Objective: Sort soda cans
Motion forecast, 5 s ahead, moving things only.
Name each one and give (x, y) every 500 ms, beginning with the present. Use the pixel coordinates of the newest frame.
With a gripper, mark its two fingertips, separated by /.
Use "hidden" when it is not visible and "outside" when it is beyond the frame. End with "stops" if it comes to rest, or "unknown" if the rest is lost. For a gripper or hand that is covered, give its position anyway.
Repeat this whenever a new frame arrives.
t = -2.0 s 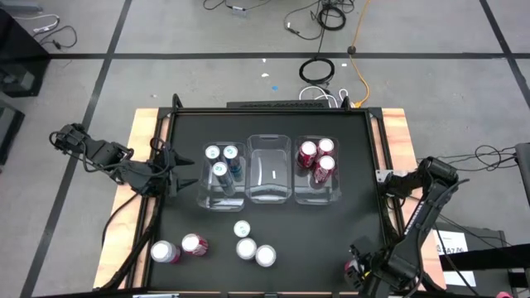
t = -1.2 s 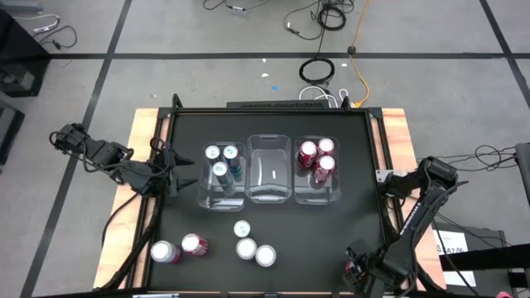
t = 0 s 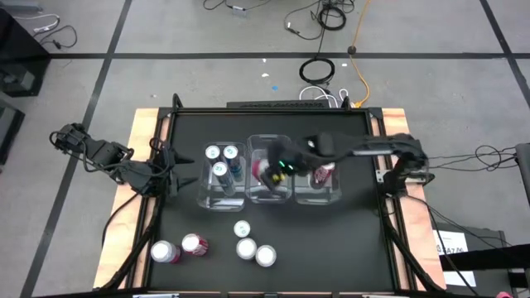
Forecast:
pink and white can: (263, 170) (270, 157) (276, 155) stops
robot's left gripper: (196, 162)/(198, 179) (195, 160)/(197, 179) (188, 157)/(189, 176) stops
robot's right gripper: (267, 176)/(279, 166) (268, 162)/(280, 153) (272, 155)/(284, 147) (272, 157)/(286, 147) (271, 152)/(287, 142) (272, 151)/(289, 140) (279, 202)/(292, 185) (273, 247)/(284, 226) (266, 266)/(275, 245) (262, 265)/(271, 245) (265, 261)/(271, 244)

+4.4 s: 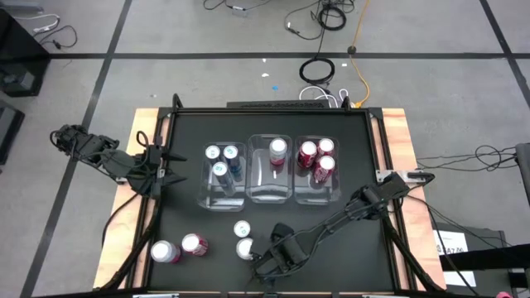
pink and white can: (266, 255) hidden hidden hidden (259, 160) (257, 158) stops
robot's right gripper: (263, 265)/(272, 245) (263, 261)/(269, 245) (274, 245)/(281, 228) (262, 190)/(272, 177) (252, 164)/(264, 154) (249, 159)/(261, 151) (247, 156)/(261, 146) (248, 151)/(262, 141) (249, 155)/(264, 143) (252, 197)/(265, 182) (256, 234)/(271, 218)

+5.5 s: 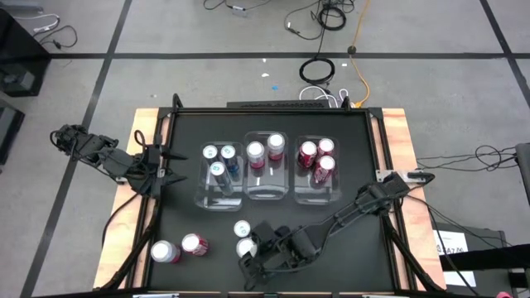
robot's right gripper: (244, 257)/(261, 245) (241, 260)/(258, 248) (240, 252)/(255, 239) (239, 251)/(254, 238) (241, 250)/(256, 237) (240, 250)/(255, 237) (239, 251)/(256, 236) (239, 250)/(255, 234) (240, 249)/(257, 233) (240, 249)/(257, 235) (242, 252)/(256, 240)

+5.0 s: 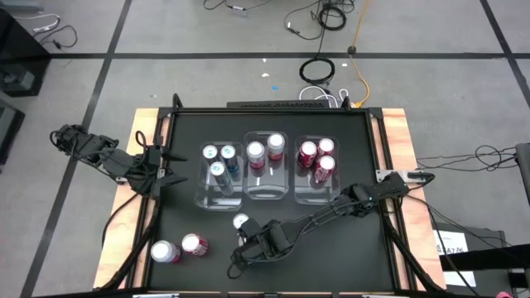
pink and white can: (248, 241) hidden hidden (259, 174) (258, 171) (258, 169) (258, 169) stops
robot's right gripper: (242, 252)/(256, 240) (255, 255)/(270, 243) (265, 204)/(280, 190) (260, 176)/(270, 162) (248, 179)/(259, 167) (248, 167)/(261, 157) (248, 167)/(261, 156) (246, 166)/(259, 155) (246, 167)/(261, 154) (248, 158)/(265, 145) (252, 187)/(270, 173)

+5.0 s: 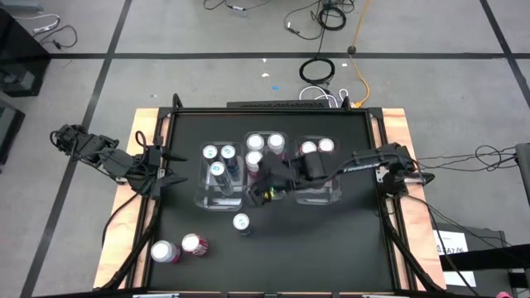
slim silver and blue can: (243, 224) (243, 224) (243, 224) (243, 224) (241, 223) (235, 215) (229, 208) (232, 193) (234, 178) stops
robot's right gripper: (252, 187)/(270, 173) (256, 226)/(271, 208) (242, 239)/(254, 218) (237, 230)/(247, 210) (238, 225)/(245, 209) (237, 226)/(243, 214) (221, 212)/(227, 198) (222, 184)/(230, 173) (228, 176)/(236, 166) (226, 172)/(234, 162) (224, 176)/(232, 165)

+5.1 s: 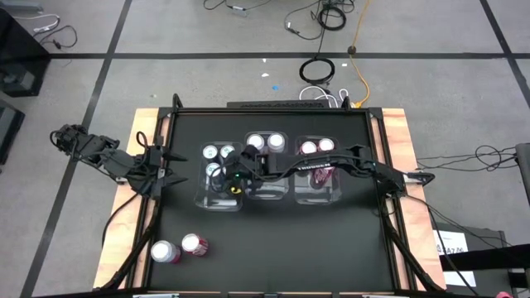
robot's left gripper: (190, 161)/(189, 180) (190, 161)/(189, 180) (190, 161)/(189, 180) (190, 161)/(189, 180) (190, 161)/(189, 180) (190, 159)/(190, 178) (186, 139)/(192, 158) (186, 136)/(193, 157) (195, 157)/(196, 176) (195, 182)/(199, 202) (169, 210)/(172, 230)
robot's right gripper: (224, 174)/(233, 163) (226, 173)/(234, 162) (225, 169)/(233, 157) (258, 188)/(270, 180) (280, 217)/(295, 213) (279, 226)/(293, 222) (275, 230)/(289, 224) (275, 231)/(289, 225) stops

